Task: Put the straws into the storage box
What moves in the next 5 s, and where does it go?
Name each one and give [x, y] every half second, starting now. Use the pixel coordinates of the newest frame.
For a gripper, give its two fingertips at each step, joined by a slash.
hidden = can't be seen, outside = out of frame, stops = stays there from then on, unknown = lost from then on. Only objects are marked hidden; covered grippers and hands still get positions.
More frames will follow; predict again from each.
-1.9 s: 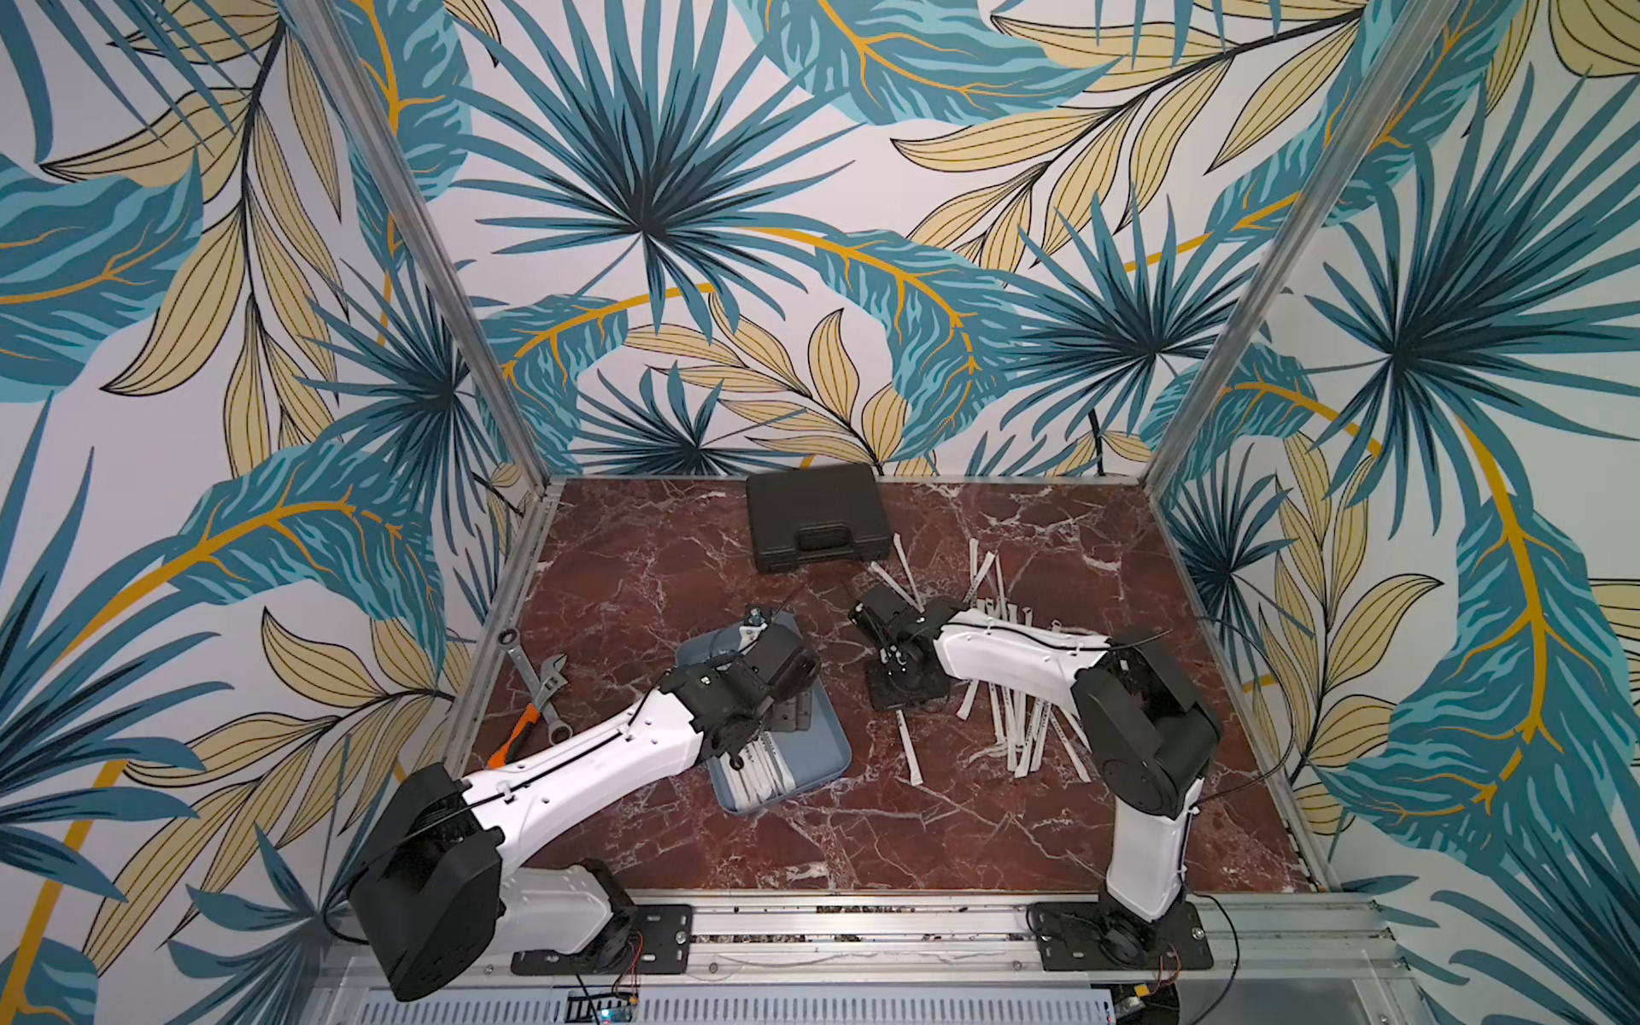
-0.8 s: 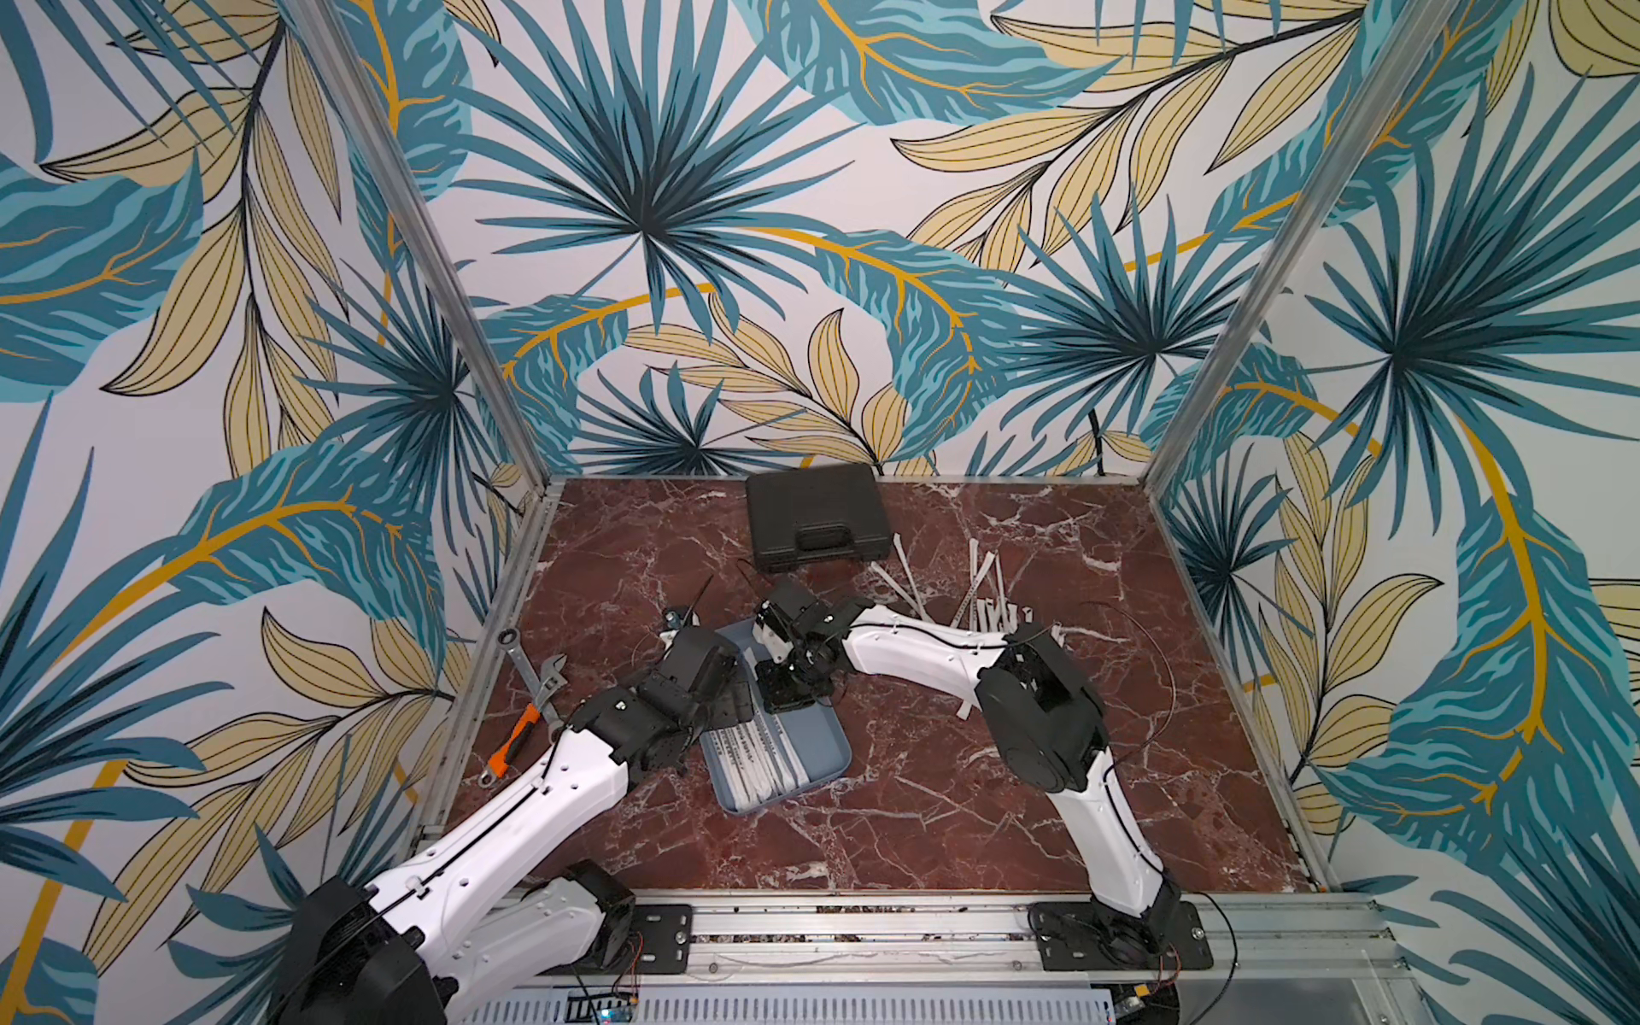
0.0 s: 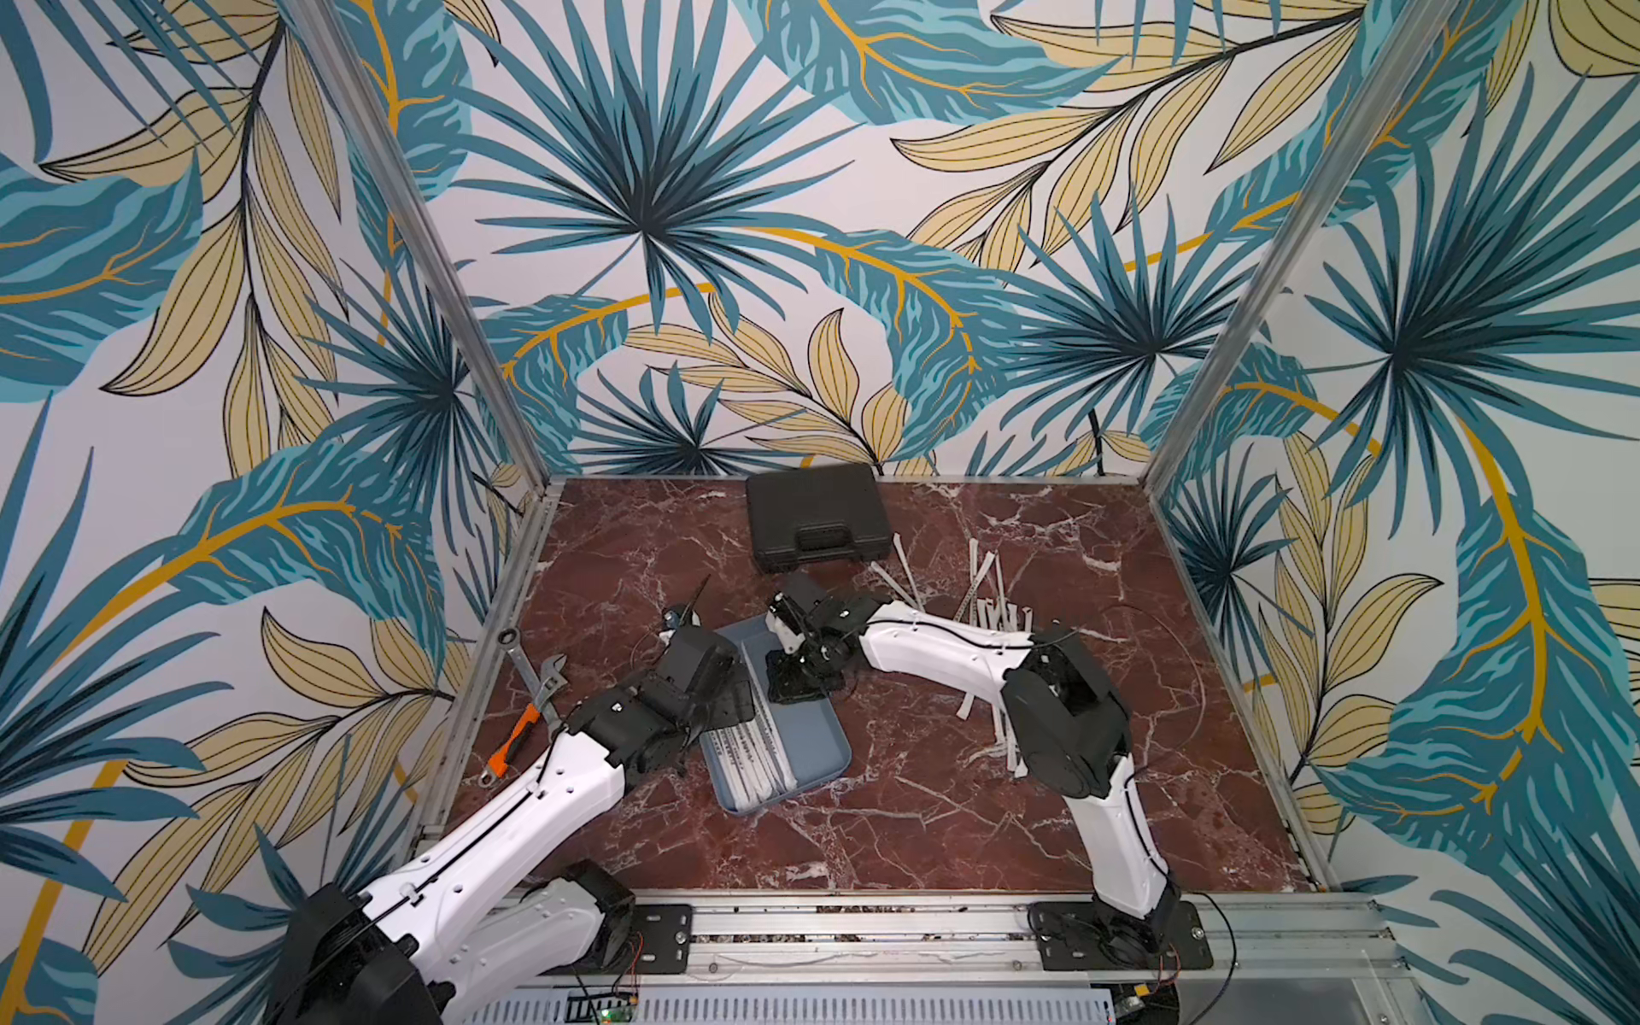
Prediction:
white wrapped straw: [917, 610] [917, 610] [917, 610] [883, 708] [872, 737] [868, 744] [855, 727] [808, 717] [752, 721] stops
white wrapped straw: [915, 589] [915, 589] [910, 589] [919, 677] [920, 694] stops
robot's left gripper: [681, 696]/[743, 683] [773, 696]/[833, 698] [770, 688]/[831, 691] [765, 681]/[826, 682] [727, 686]/[789, 682] [690, 691]/[753, 683] [679, 695]/[743, 686] [649, 693]/[713, 677] [661, 695]/[725, 681] stops
robot's right gripper: [771, 696]/[785, 694] [898, 592]/[935, 594] [905, 603]/[917, 603] [884, 700]/[911, 696] [890, 698]/[913, 695] [848, 734]/[866, 728] [859, 725]/[864, 724] [781, 692]/[785, 691] [766, 709]/[770, 708] [761, 703]/[766, 702] [772, 698]/[786, 694]

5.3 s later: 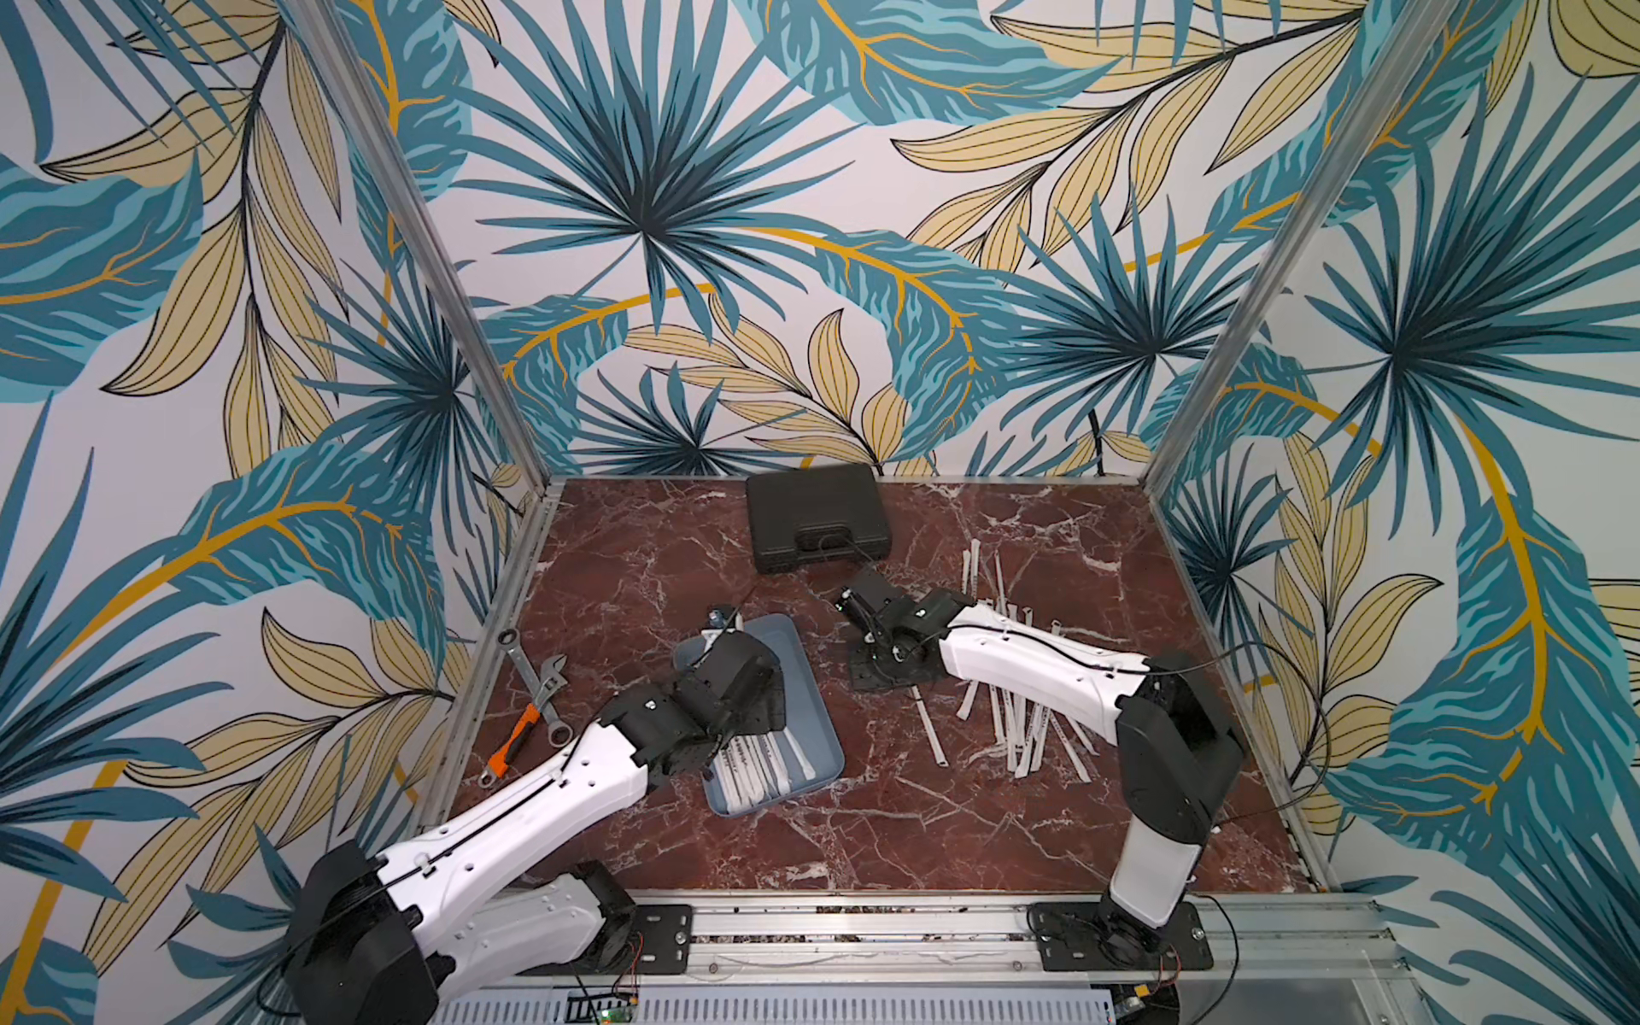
white wrapped straw: [920, 694] [920, 694] [861, 687] [779, 698] [773, 714] stops
white wrapped straw: [1002, 671] [1002, 671] [1002, 671] [1002, 671] [1002, 671] [1002, 671] [1002, 671] [1002, 671] [986, 695] [942, 754] [922, 766]
white wrapped straw: [992, 676] [992, 676] [992, 676] [992, 676] [992, 676] [992, 676] [992, 676] [992, 676] [974, 700] [925, 759] [910, 771]
white wrapped straw: [966, 605] [966, 605] [966, 605] [966, 605] [966, 605] [966, 605] [966, 605] [967, 608] [946, 629] [888, 677] [874, 687]
white wrapped straw: [974, 594] [974, 594] [974, 594] [974, 594] [974, 594] [974, 594] [974, 594] [974, 594] [951, 615] [894, 665] [884, 671]
white wrapped straw: [1010, 705] [1010, 705] [1010, 705] [1010, 705] [1010, 705] [1010, 705] [1010, 705] [1010, 705] [1009, 715] [1007, 741] [1007, 741]
robot's left gripper: [715, 692]/[778, 690] [765, 708]/[826, 713] [710, 673]/[774, 667] [677, 685]/[742, 674] [681, 685]/[745, 675] [681, 686]/[746, 676] [744, 672]/[807, 679] [779, 680]/[840, 694] [754, 671]/[816, 680] [717, 678]/[781, 681] [709, 683]/[773, 685]
robot's right gripper: [861, 675]/[881, 673] [911, 697]/[924, 695] [858, 681]/[859, 680] [789, 709]/[790, 708] [782, 717]/[784, 717] [775, 719]/[781, 718] [908, 601]/[938, 605] [955, 594]/[990, 598] [954, 606]/[970, 609] [881, 668]/[905, 666] [906, 729]/[928, 725]

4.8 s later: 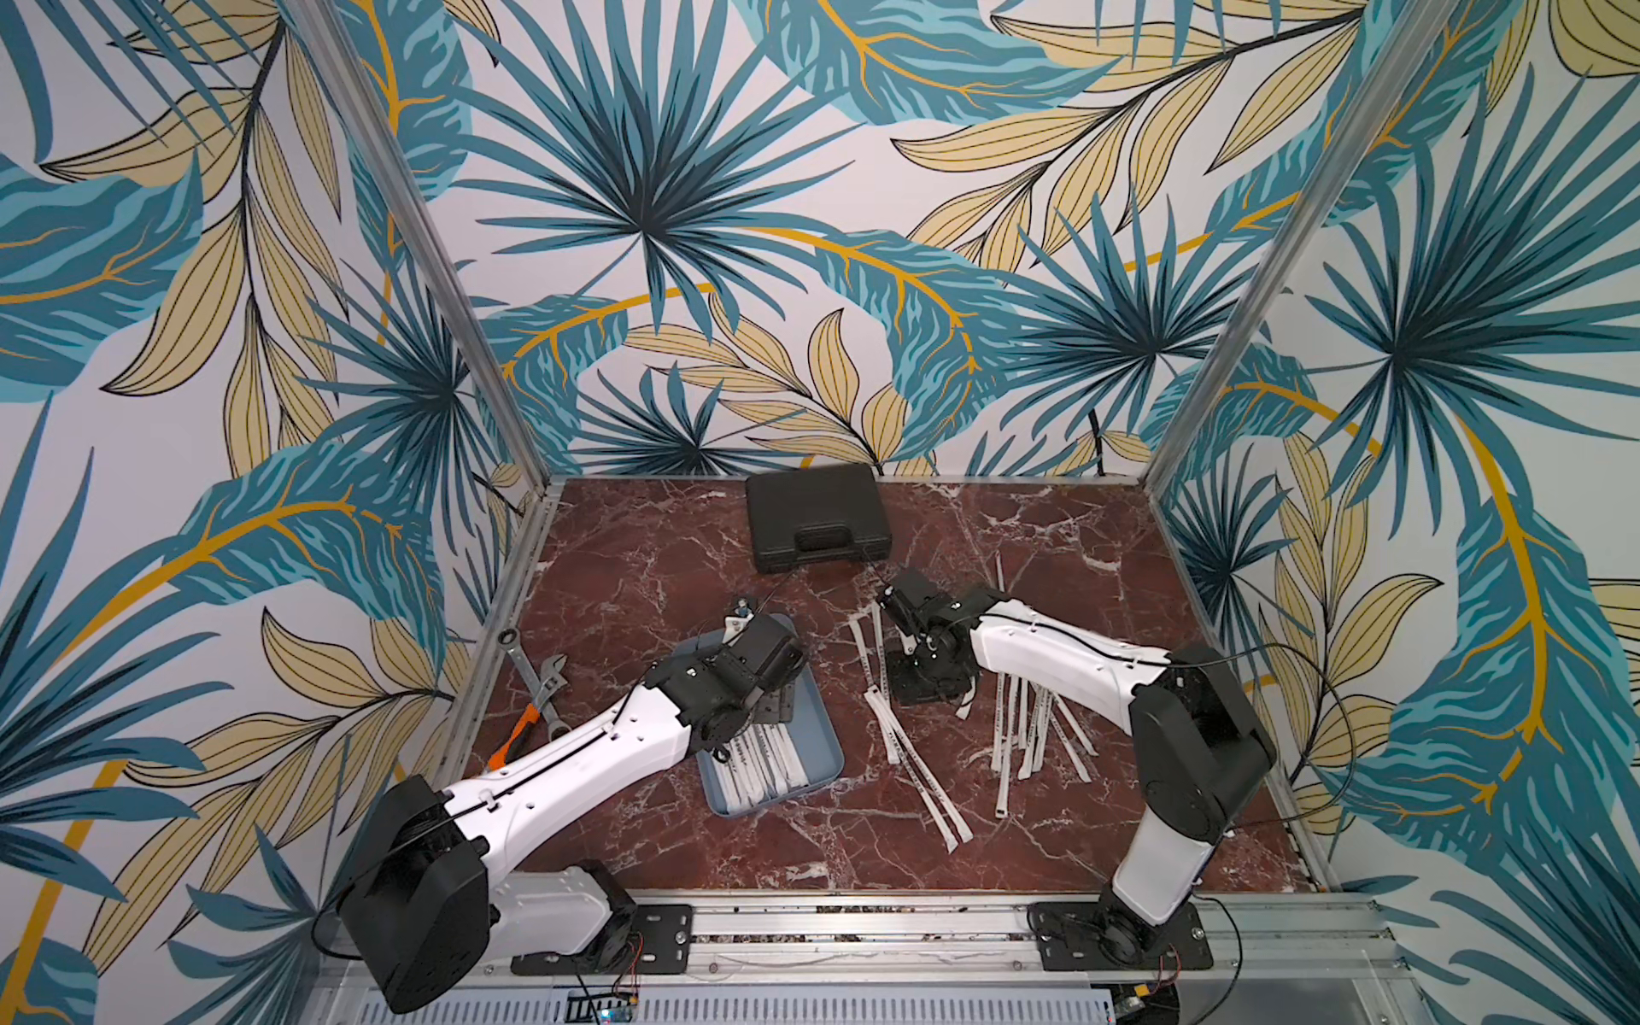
white wrapped straw: [922, 766] [922, 766] [921, 752] [841, 727] [782, 714] stops
white wrapped straw: [910, 771] [910, 771] [904, 777] [902, 779] [902, 779] [902, 779] [902, 779] [907, 779] [895, 771] [822, 730] [779, 705]
robot's left gripper: [714, 682]/[777, 685] [708, 683]/[772, 684] [708, 685]/[773, 686] [658, 670]/[723, 659] [647, 689]/[712, 676] [651, 689]/[715, 675] [686, 686]/[748, 682] [747, 706]/[802, 709] [711, 683]/[764, 678] [676, 695]/[729, 685] [679, 699]/[731, 690]
robot's right gripper: [900, 697]/[921, 694] [911, 777]/[933, 770] [925, 772]/[933, 770] [824, 694]/[829, 692] [790, 719]/[794, 717] [784, 721]/[793, 717] [856, 722]/[882, 715] [898, 774]/[916, 769] [883, 751]/[887, 750] [783, 682]/[787, 680] [788, 699]/[793, 697]

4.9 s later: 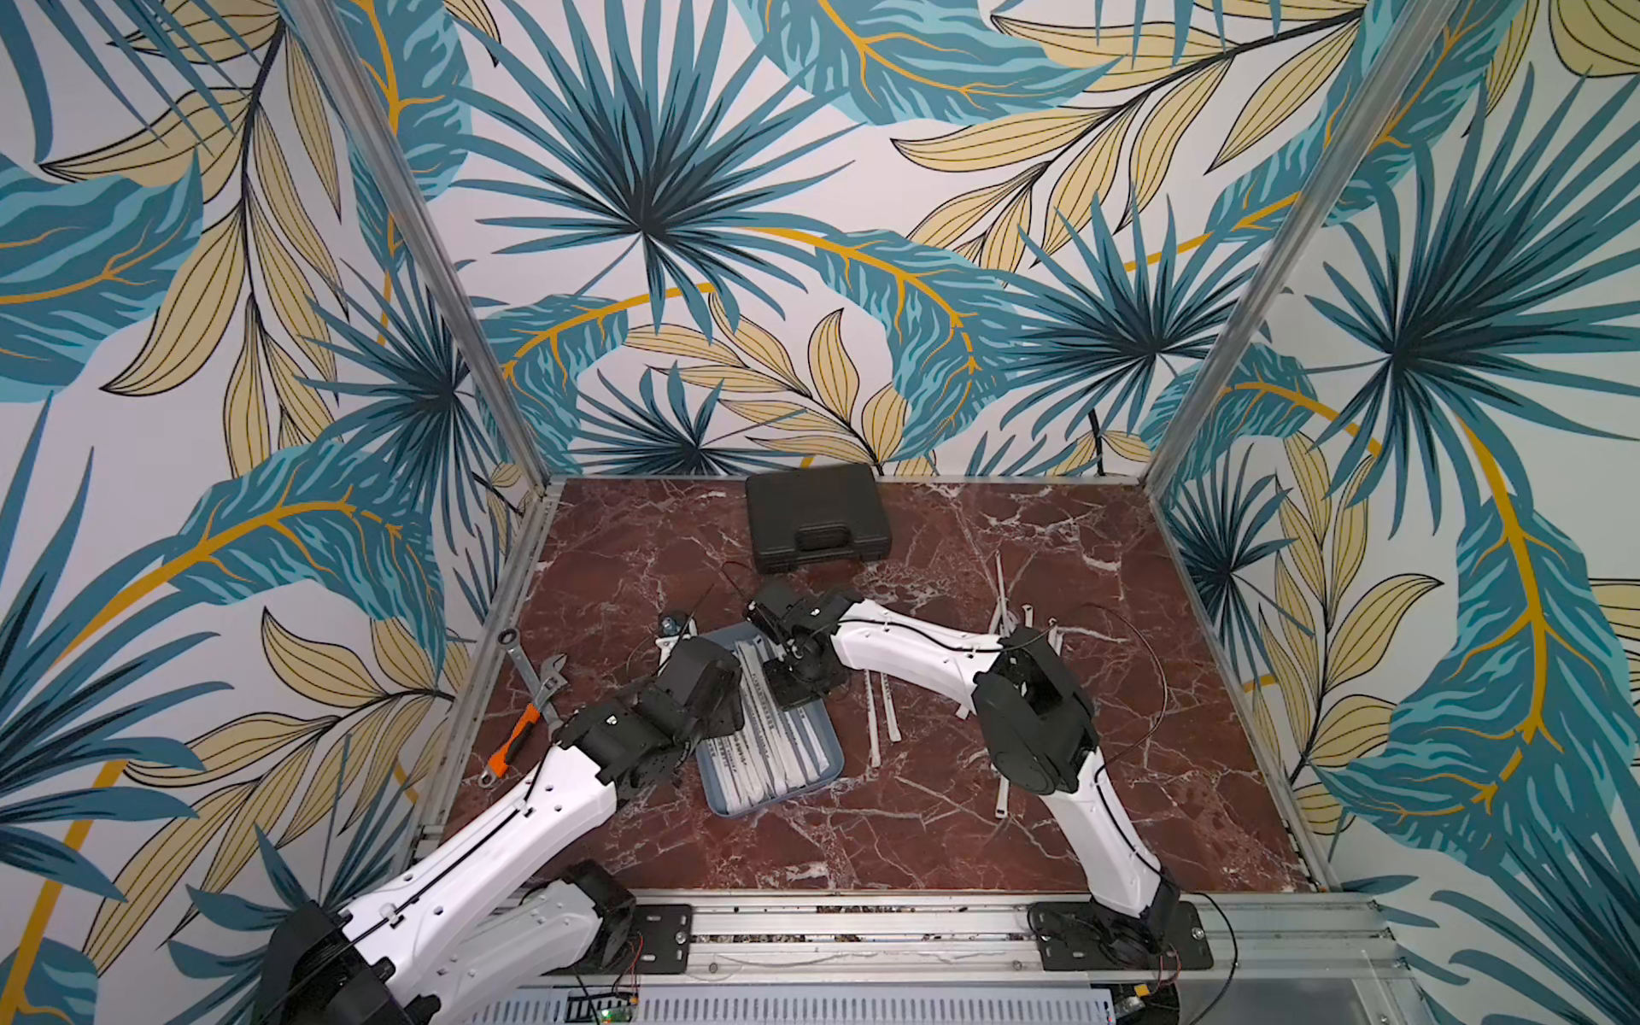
white wrapped straw: [869, 689] [869, 689] [869, 689] [871, 693] [815, 701] [780, 706] stops
white wrapped straw: [884, 671] [884, 671] [884, 671] [884, 671] [884, 671] [884, 671] [884, 671] [865, 678] [828, 690] [792, 702] [792, 702]
robot's left gripper: [678, 699]/[731, 690] [678, 698]/[731, 689] [741, 700]/[796, 706] [740, 700]/[796, 706] [679, 702]/[736, 690] [687, 706]/[743, 694] [685, 704]/[740, 694] [743, 698]/[799, 699] [663, 678]/[722, 666] [636, 701]/[695, 686] [642, 704]/[700, 689]
robot's right gripper: [790, 697]/[796, 695] [785, 700]/[800, 695] [866, 662]/[887, 658] [863, 681]/[869, 679] [781, 677]/[785, 676] [793, 694]/[797, 692] [816, 674]/[831, 671] [871, 676]/[890, 674] [842, 664]/[847, 663] [801, 695]/[804, 694] [796, 702]/[801, 701]

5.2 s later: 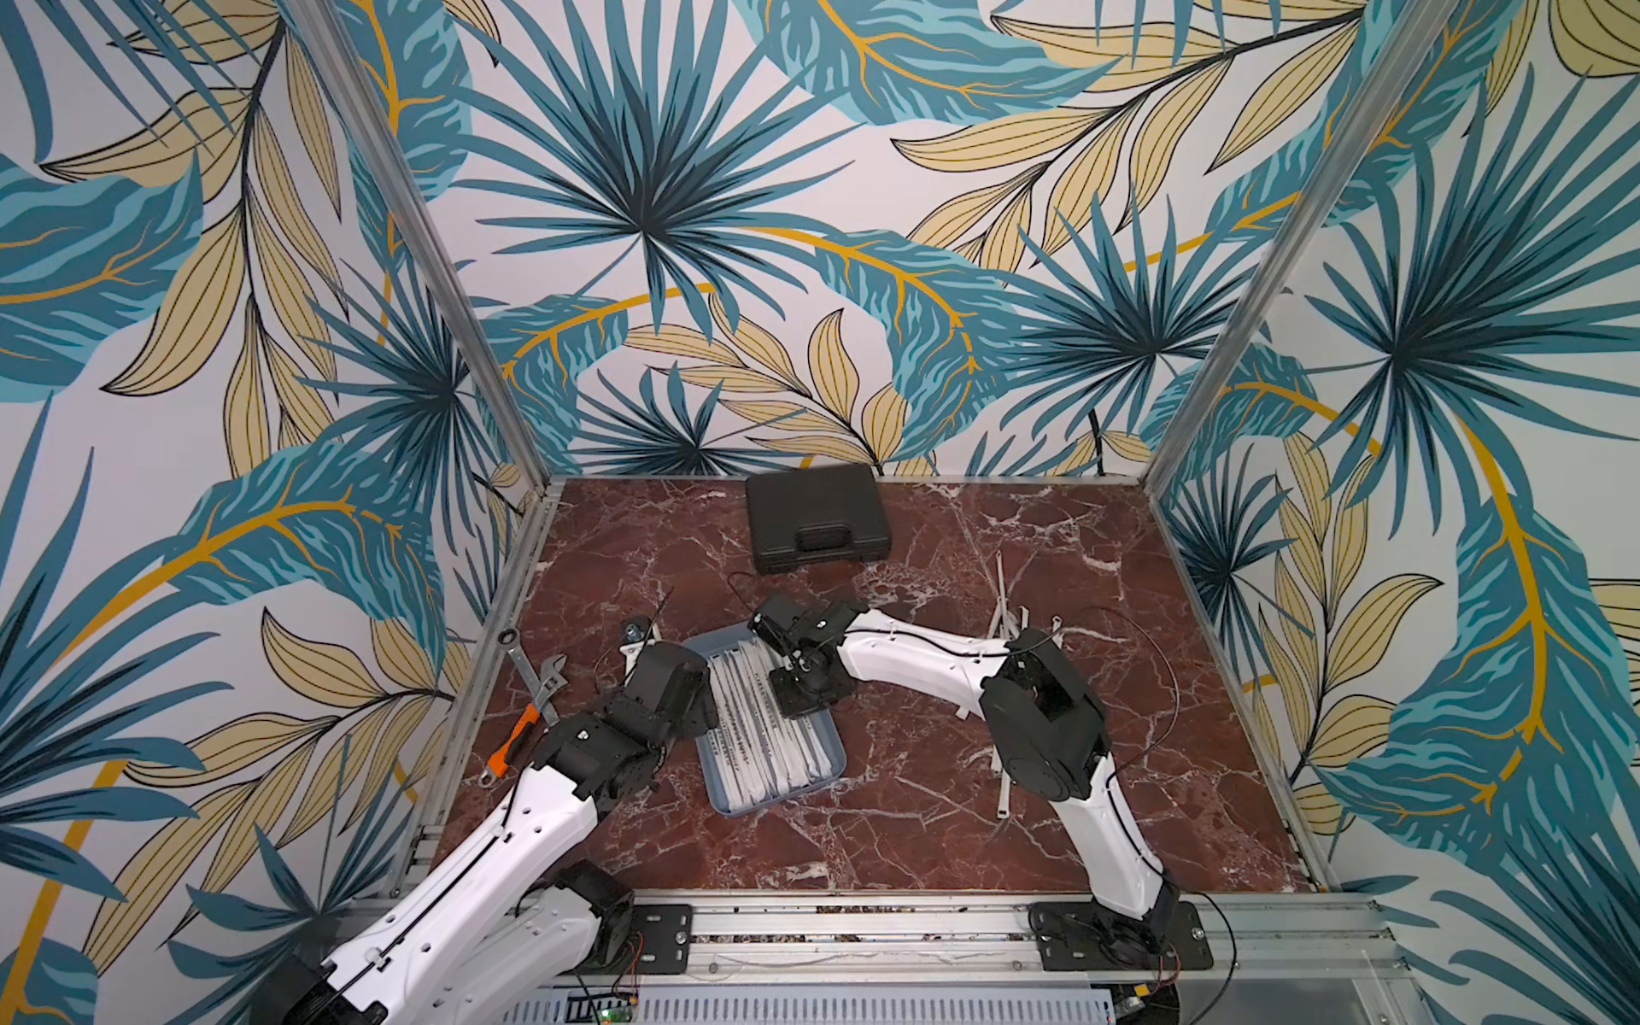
white wrapped straw: [981, 656] [981, 656] [981, 656] [958, 661] [887, 730] [887, 730] [887, 730] [862, 718] [758, 723] [729, 727] [730, 728]
robot's left gripper: [643, 703]/[701, 688] [712, 671]/[771, 669] [771, 690]/[828, 699] [663, 670]/[725, 663] [633, 682]/[696, 671] [659, 694]/[718, 682] [657, 696]/[716, 684] [631, 694]/[692, 680] [577, 701]/[641, 677] [589, 698]/[651, 674] [594, 698]/[655, 674]
robot's right gripper: [794, 706]/[805, 702] [911, 628]/[944, 632] [963, 663]/[990, 668] [951, 674]/[954, 675] [884, 732]/[898, 728] [905, 696]/[935, 699] [876, 724]/[898, 719] [868, 713]/[871, 712] [727, 703]/[730, 702] [709, 732]/[712, 731] [703, 736]/[714, 733]

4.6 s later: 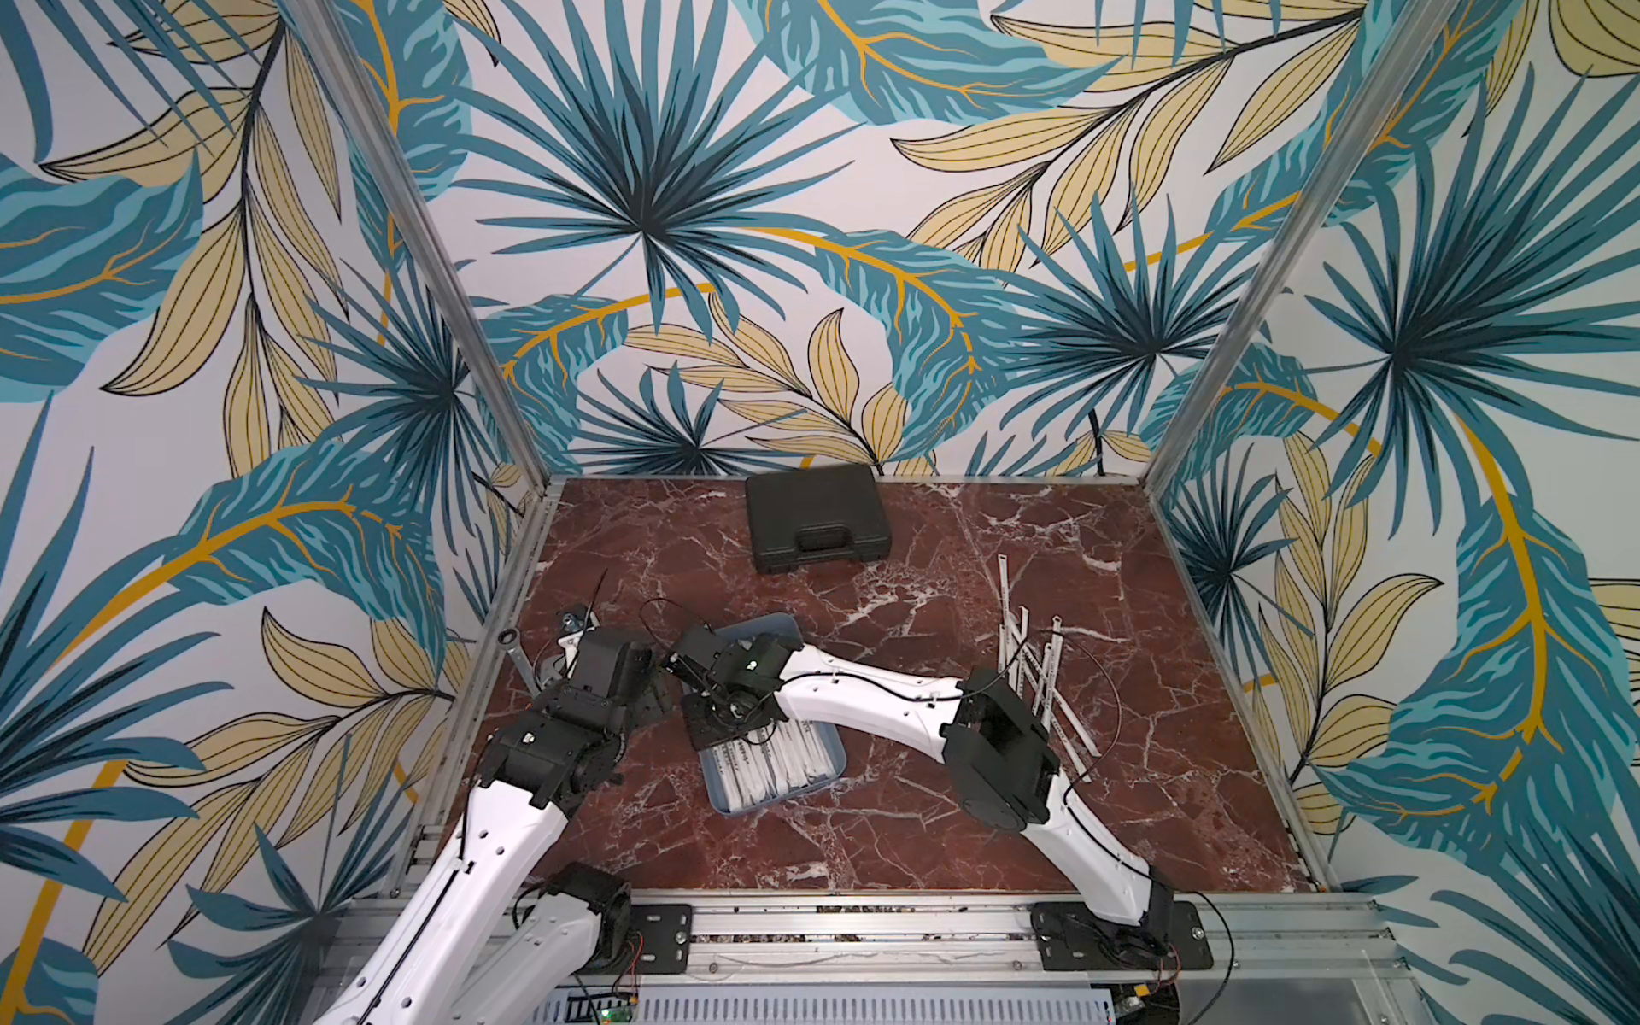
white wrapped straw: [1007, 741] [1007, 741] [1007, 741] [1007, 741] [987, 735] [944, 758] [910, 776] stops
white wrapped straw: [999, 702] [999, 702] [999, 702] [999, 702] [989, 700] [932, 722] [887, 741] [887, 741] [884, 739] [844, 729] [735, 724]
robot's left gripper: [589, 698]/[651, 674] [595, 697]/[656, 673] [685, 663]/[747, 663] [779, 688]/[836, 705] [737, 657]/[799, 665] [665, 671]/[730, 665] [663, 675]/[728, 668] [660, 680]/[724, 672] [665, 684]/[728, 676] [620, 693]/[684, 678] [599, 694]/[665, 675]
robot's right gripper: [705, 731]/[708, 730] [704, 735]/[718, 732] [895, 685]/[928, 689] [987, 701]/[1025, 712] [985, 706]/[993, 708] [891, 718]/[895, 717] [884, 727]/[907, 720] [887, 732]/[901, 728] [878, 739]/[885, 737] [840, 713]/[843, 712] [730, 721]/[734, 720]

